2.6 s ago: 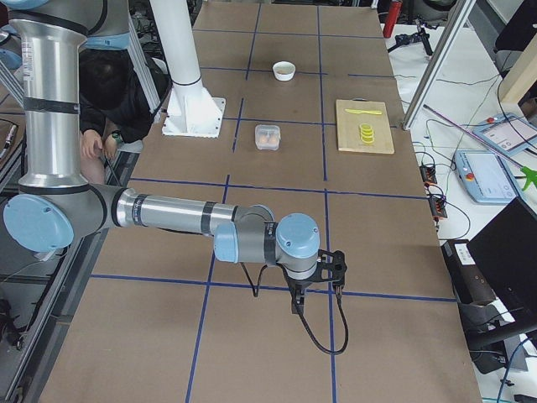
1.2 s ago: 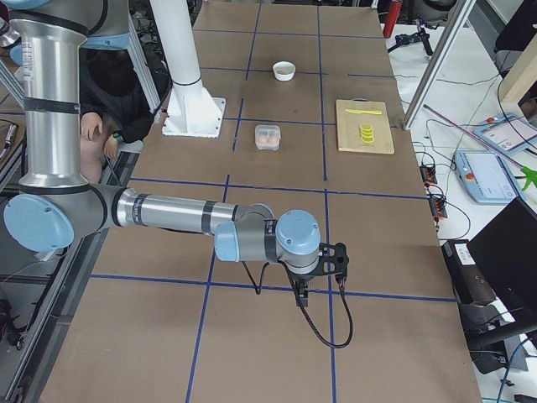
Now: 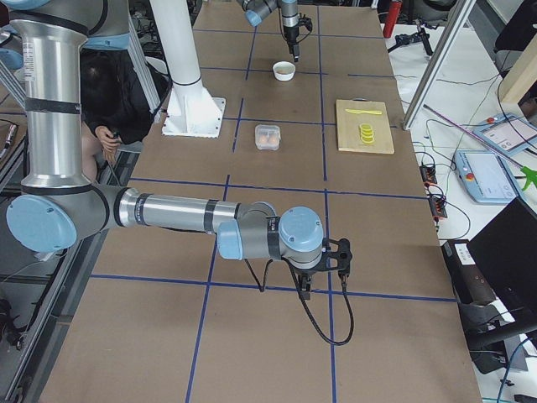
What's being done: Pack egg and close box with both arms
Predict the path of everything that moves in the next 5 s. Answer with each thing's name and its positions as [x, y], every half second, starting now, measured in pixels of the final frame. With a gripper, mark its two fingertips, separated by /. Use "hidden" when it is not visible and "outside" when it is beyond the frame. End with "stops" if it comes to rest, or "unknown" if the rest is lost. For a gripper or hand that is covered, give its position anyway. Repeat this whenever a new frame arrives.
brown egg: [284, 72] [284, 72] [284, 72] [284, 72] [284, 72] [284, 72] [284, 72] [284, 72] [284, 72] [282, 78] [276, 92]
robot's left gripper: [292, 54]/[296, 62] [286, 62]/[289, 70] [285, 65]/[287, 72] [282, 67]/[284, 75] [280, 69]/[281, 76] [280, 69]/[281, 77] [280, 70]/[281, 77] [280, 70]/[281, 76] [283, 64]/[285, 71] [289, 56]/[291, 62] [289, 76]/[293, 77]
robot's right gripper: [308, 257]/[306, 289] [311, 251]/[308, 282] [311, 250]/[308, 281] [312, 248]/[309, 279] [312, 247]/[309, 278] stops

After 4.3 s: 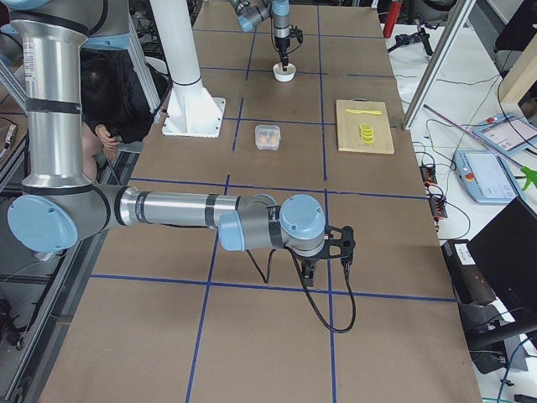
brown egg: [284, 71] [279, 85] [274, 99] [269, 111] [266, 120] [265, 128] [264, 132] [264, 132] [264, 132] [264, 132] hidden
robot's left gripper: [286, 58]/[288, 64] [292, 63]/[295, 66] [280, 93]/[284, 94] [267, 118]/[269, 118] [266, 126]/[268, 126] [267, 127]/[269, 127] [268, 123]/[271, 123] [276, 112]/[280, 112] [291, 90]/[294, 94] [312, 51]/[314, 59] [329, 22]/[330, 31]
robot's right gripper: [313, 245]/[310, 277] [313, 244]/[311, 276] [314, 244]/[312, 275] [314, 242]/[312, 274] [314, 243]/[312, 274] [315, 242]/[313, 274] [316, 241]/[314, 272] [317, 223]/[314, 252] [312, 185]/[307, 210] [294, 157]/[289, 177] [267, 150]/[266, 152]

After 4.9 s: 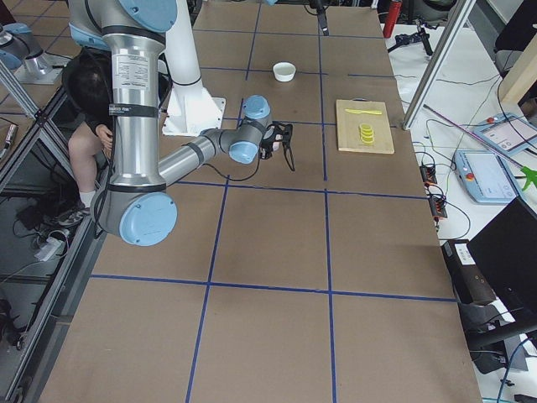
robot's left gripper: [327, 25]/[328, 34] [334, 13]/[335, 22] [335, 12]/[335, 22] [329, 15]/[326, 26] [325, 8]/[320, 19] outside/[323, 1] outside outside outside outside outside
robot's right gripper: [269, 150]/[268, 156] [263, 134]/[263, 134] [269, 107]/[269, 107] [273, 88]/[273, 96] [291, 93]/[290, 111] [306, 128]/[312, 143] [309, 182]/[321, 201] [304, 225]/[316, 250] [301, 248]/[309, 276] [287, 262]/[290, 292] [286, 266]/[285, 296]

